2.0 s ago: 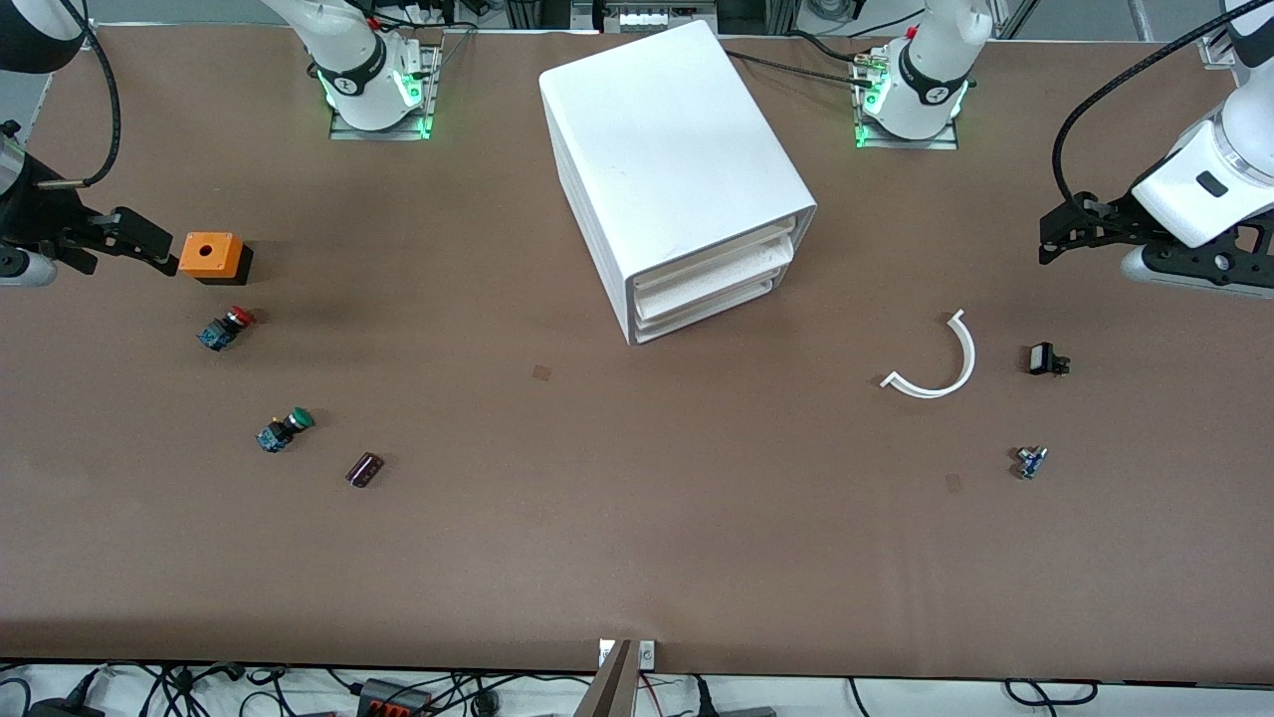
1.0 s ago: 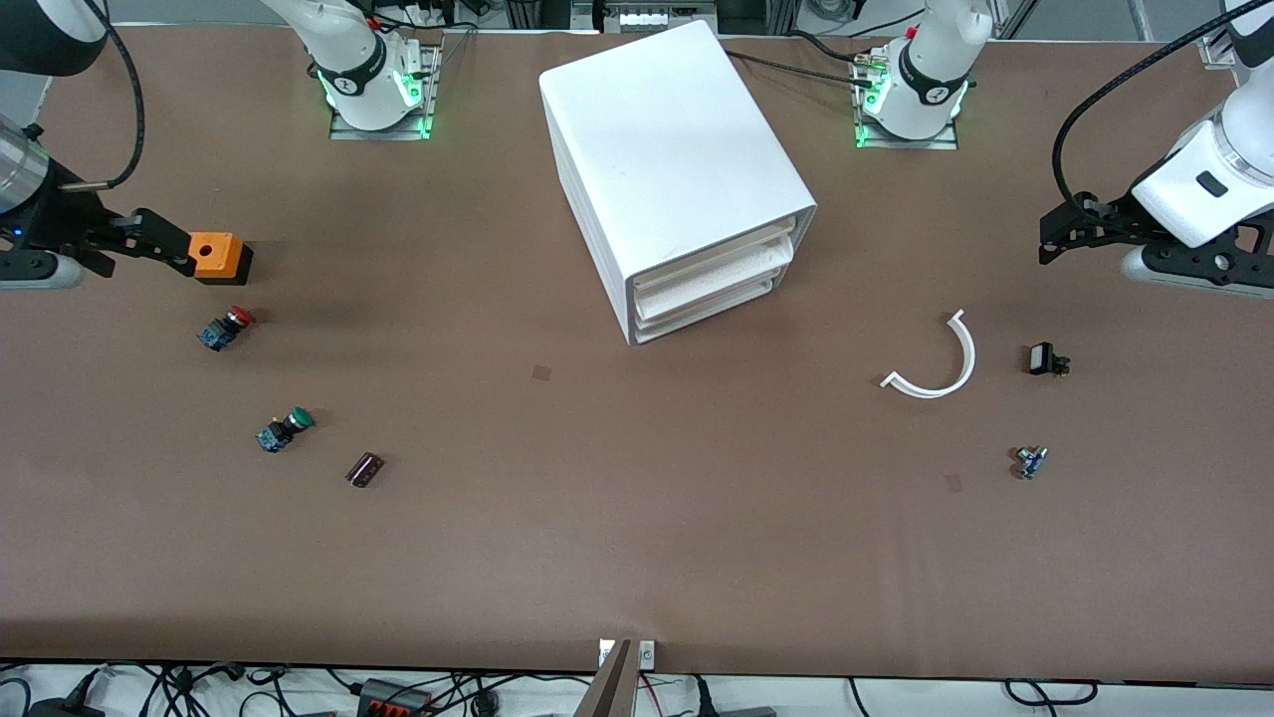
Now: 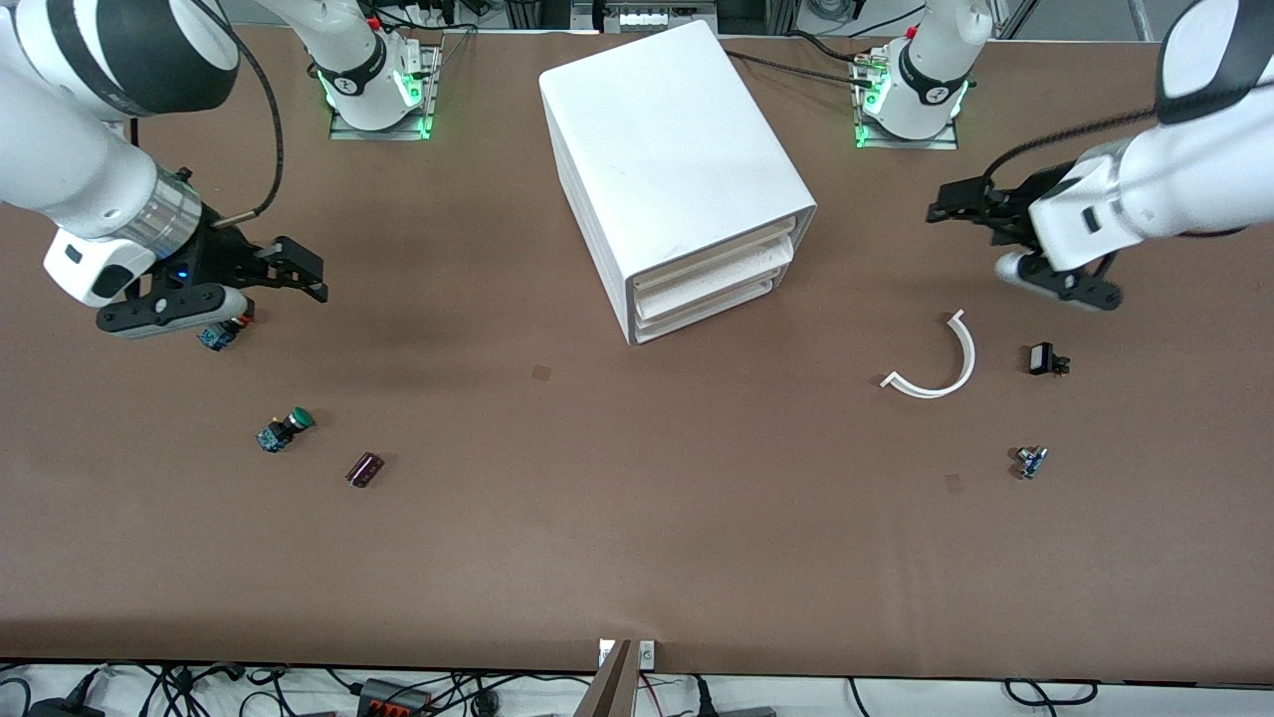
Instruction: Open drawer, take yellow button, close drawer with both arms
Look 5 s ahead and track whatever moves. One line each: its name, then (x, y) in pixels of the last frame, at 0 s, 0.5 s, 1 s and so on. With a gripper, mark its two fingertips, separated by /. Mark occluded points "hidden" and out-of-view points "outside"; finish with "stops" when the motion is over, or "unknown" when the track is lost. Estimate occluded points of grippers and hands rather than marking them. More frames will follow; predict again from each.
white top drawer: (691, 187) (691, 187) (691, 187) (691, 187) (691, 187) (691, 187) (708, 217) (726, 249) (742, 277) stops
robot's left gripper: (931, 216)/(990, 238) (811, 231)/(850, 259) (782, 261)/(801, 296) (759, 253)/(766, 276) (743, 239)/(748, 259) (730, 243)/(732, 249) (752, 265)/(754, 271) (790, 327)/(792, 333) (804, 336)/(813, 360) (875, 336)/(910, 367) (979, 349)/(1044, 376)
robot's right gripper: (252, 311)/(320, 297) (282, 319)/(350, 301) (288, 324)/(356, 306) (293, 324)/(361, 305) (296, 326)/(364, 307) (292, 332)/(361, 313) (304, 335)/(374, 314) (346, 345)/(412, 321) (411, 369)/(477, 339) (488, 365)/(554, 331) (554, 370)/(618, 334)

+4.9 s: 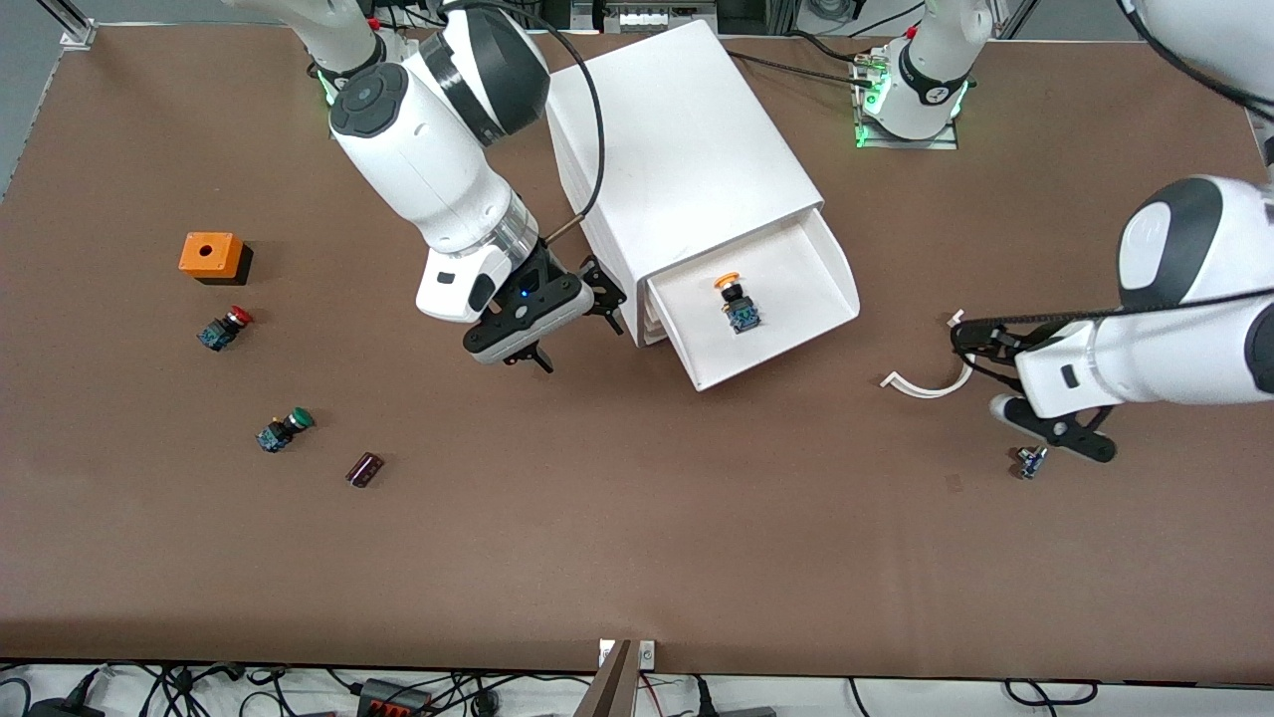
yellow push button: (739, 303) (739, 303) (739, 303) (739, 303) (739, 303) hidden hidden hidden hidden hidden (408, 393)
robot's left gripper: (960, 347)/(1020, 374) (1061, 358)/(1144, 383) (1059, 365)/(1143, 377) (1059, 368)/(1143, 375) (1061, 367)/(1145, 374) (1062, 364)/(1146, 370) (1062, 360)/(1146, 366) (1051, 345)/(1133, 352) (975, 347)/(1046, 355) (857, 401)/(919, 391) (795, 391)/(852, 372)
robot's right gripper: (551, 367)/(615, 332) (631, 352)/(691, 311) (691, 344)/(744, 303) (714, 343)/(765, 303) (717, 341)/(767, 303) (728, 338)/(759, 314) (738, 335)/(762, 316) (719, 346)/(746, 328) (526, 404)/(559, 394) (445, 418)/(475, 413) (397, 427)/(424, 419)

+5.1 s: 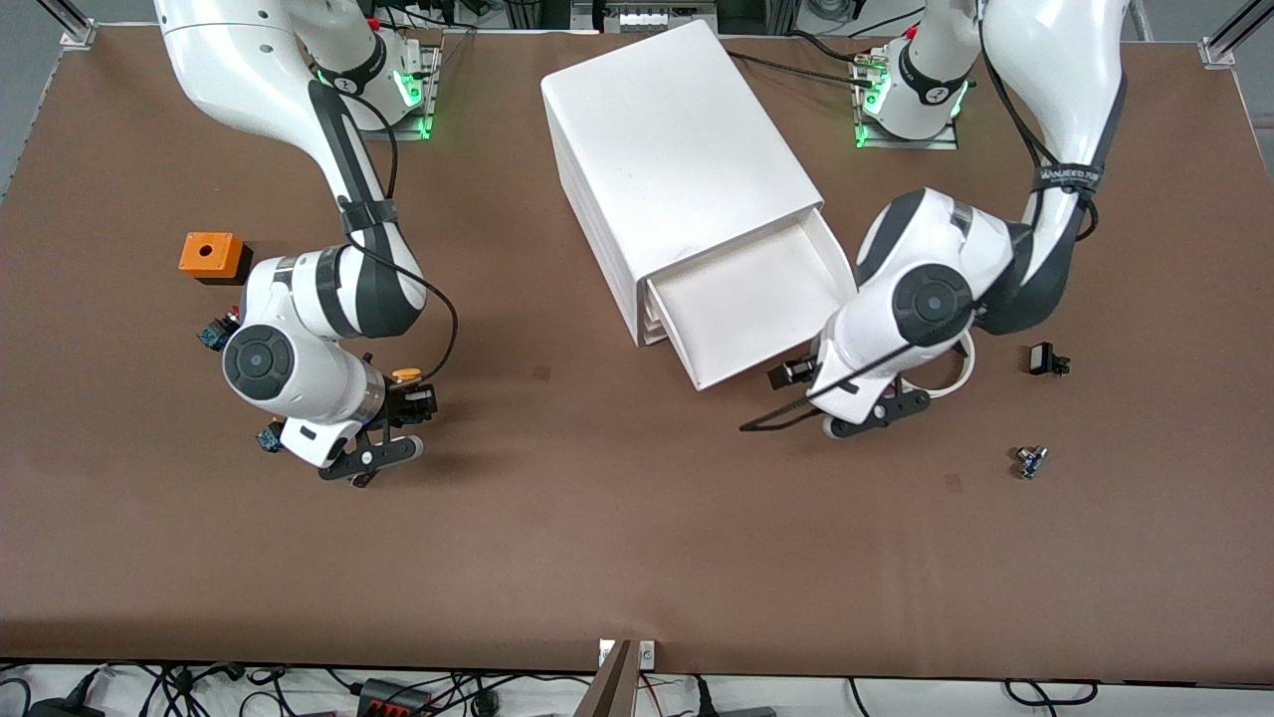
white top drawer: (742, 277) (727, 250) (706, 211) (697, 192) stops
robot's left gripper: (784, 379)/(840, 360) (752, 339)/(809, 322) (722, 301)/(779, 287) (713, 283)/(770, 270) (714, 280)/(771, 266) (806, 328)/(872, 322) (982, 361)/(1060, 375) (1062, 293)/(1146, 310) (1059, 269)/(1136, 283) stops
robot's right gripper: (398, 422)/(424, 415) (409, 405)/(433, 398) (407, 399)/(431, 391) (399, 401)/(431, 389) (372, 421)/(426, 401) (337, 421)/(397, 400) (301, 418)/(366, 396) (260, 396)/(330, 384) (162, 338)/(235, 342) (45, 321)/(122, 331) (47, 300)/(128, 308)

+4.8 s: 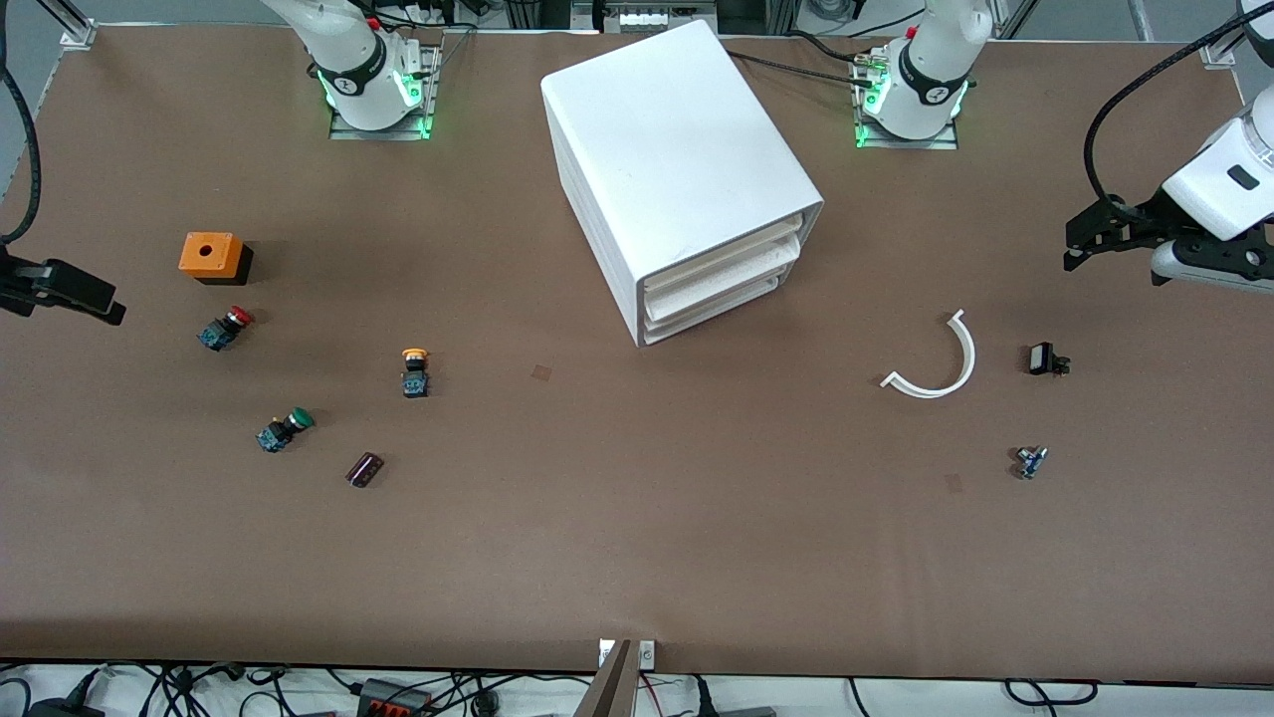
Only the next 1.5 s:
robot's right gripper: (37, 308)/(119, 317) (62, 289)/(140, 296) (69, 273)/(147, 278) (78, 274)/(156, 278)

